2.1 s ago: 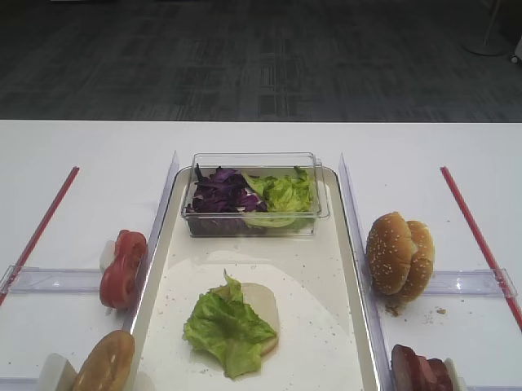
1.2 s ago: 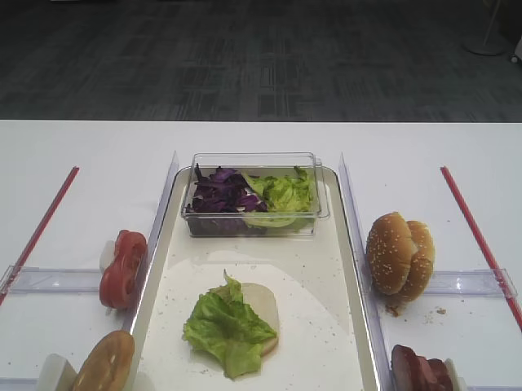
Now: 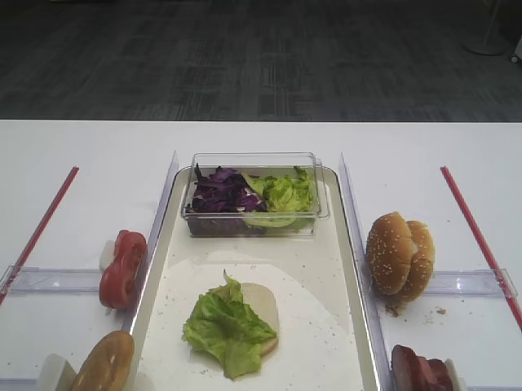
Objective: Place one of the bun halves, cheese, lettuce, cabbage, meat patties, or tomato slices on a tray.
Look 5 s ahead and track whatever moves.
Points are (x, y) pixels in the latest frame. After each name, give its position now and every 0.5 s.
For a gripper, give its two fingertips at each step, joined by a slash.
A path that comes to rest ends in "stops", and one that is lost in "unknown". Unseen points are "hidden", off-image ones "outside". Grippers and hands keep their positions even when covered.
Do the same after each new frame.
robot's left gripper: outside outside/(29, 221) (2, 231)/(44, 228) (10, 231)/(49, 229) (60, 244)/(100, 247) (93, 257)/(135, 261) (102, 257)/(145, 259) (111, 256)/(152, 256) (120, 262)/(153, 262) (115, 262)/(147, 263) (120, 256)/(152, 257)

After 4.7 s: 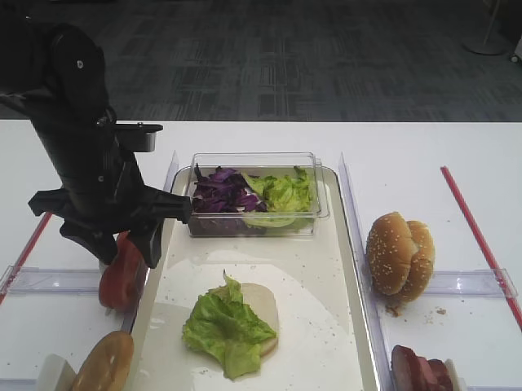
tomato slice: (128, 269) (128, 270) (128, 270) (127, 271) (126, 271) (128, 261) (129, 252) (140, 228) (159, 202) (199, 195) (239, 187)
robot's left gripper: (118, 258)/(150, 259) (123, 263)/(155, 263) (129, 263)/(155, 264) (128, 268)/(149, 269) (133, 266)/(138, 267) (132, 266)/(135, 266) (130, 250)/(134, 251) (145, 207)/(149, 207) (155, 198)/(159, 198) (189, 201)/(193, 201) (243, 189)/(246, 188)

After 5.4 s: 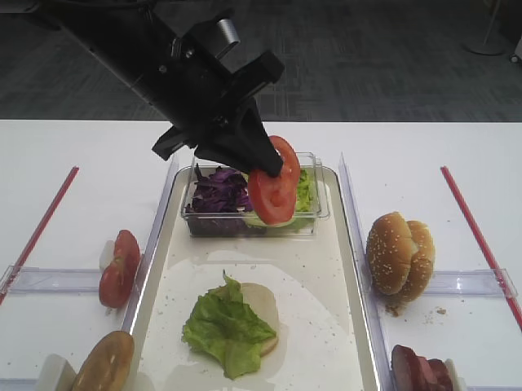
tomato slice: (274, 181) (278, 200) (276, 228) (248, 260) (248, 284) (244, 271) (236, 266) (242, 285) (242, 302) (242, 306) (242, 312)
robot's left gripper: (271, 174)/(274, 173) (281, 167)/(284, 166) (277, 224)/(279, 222) (244, 247)/(247, 245) (244, 289)/(246, 287) (237, 261)/(239, 259) (230, 254)/(232, 252) (238, 277)/(239, 275) (239, 298)/(241, 296) stops

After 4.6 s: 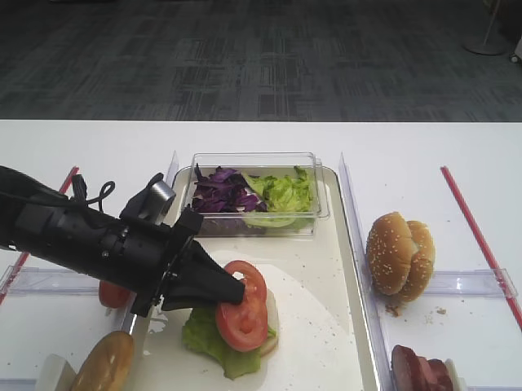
tomato slice: (242, 305) (241, 314) (243, 312) (244, 310) (244, 310) (239, 310) (236, 310) (235, 311) (234, 312) (230, 309) (226, 304)
green lettuce leaf: (228, 328) (228, 328) (228, 328) (228, 328) (228, 328) (225, 328) (223, 328) (223, 329) (223, 329) (219, 325) (215, 319)
pale bottom bun half: (244, 320) (244, 320) (244, 320) (244, 320) (243, 320) (242, 319) (241, 319) (241, 319) (240, 319) (237, 316) (233, 312)
robot's left gripper: (239, 299)/(241, 297) (239, 308)/(240, 306) (241, 304)/(243, 301) (241, 304)/(243, 301) (241, 304)/(243, 301) (235, 307)/(245, 293) (231, 303)/(242, 286) (230, 304)/(242, 286) (229, 308)/(242, 289) (225, 303)/(239, 286) (220, 296)/(236, 279)

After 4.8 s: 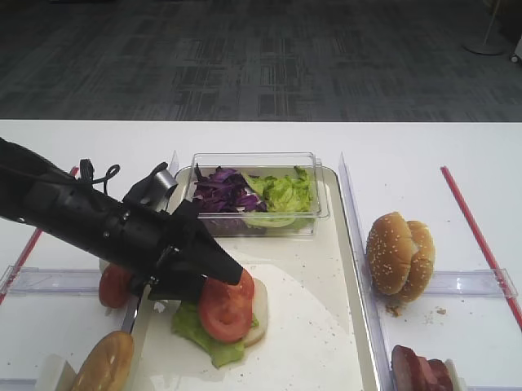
tomato slice: (227, 304) (226, 304) (224, 305) (243, 303) (242, 305) stops
green lettuce leaf: (215, 319) (215, 319) (215, 319) (226, 316) stops
pale bottom bun half: (233, 312) (233, 312) (232, 311) (250, 314) stops
robot's left gripper: (221, 297)/(237, 280) (218, 298)/(235, 281) (216, 301)/(236, 281) (242, 291)/(262, 274) (238, 295)/(262, 277) (229, 299)/(254, 282) (222, 269)/(250, 256) (202, 230)/(232, 222) (164, 167)/(198, 166) (114, 150)/(152, 156) (111, 150)/(150, 156)

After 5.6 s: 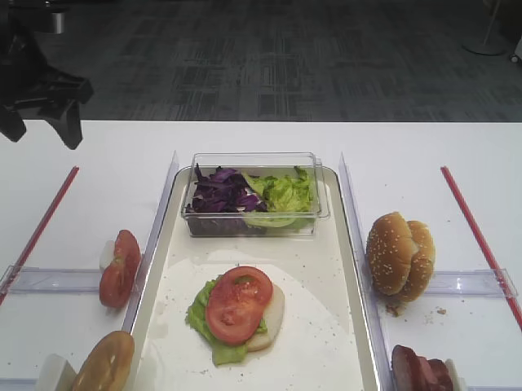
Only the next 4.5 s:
robot's left gripper: (28, 137)/(69, 141) (12, 136)/(53, 139) (20, 128)/(61, 130) outside/(22, 132) outside outside outside stops

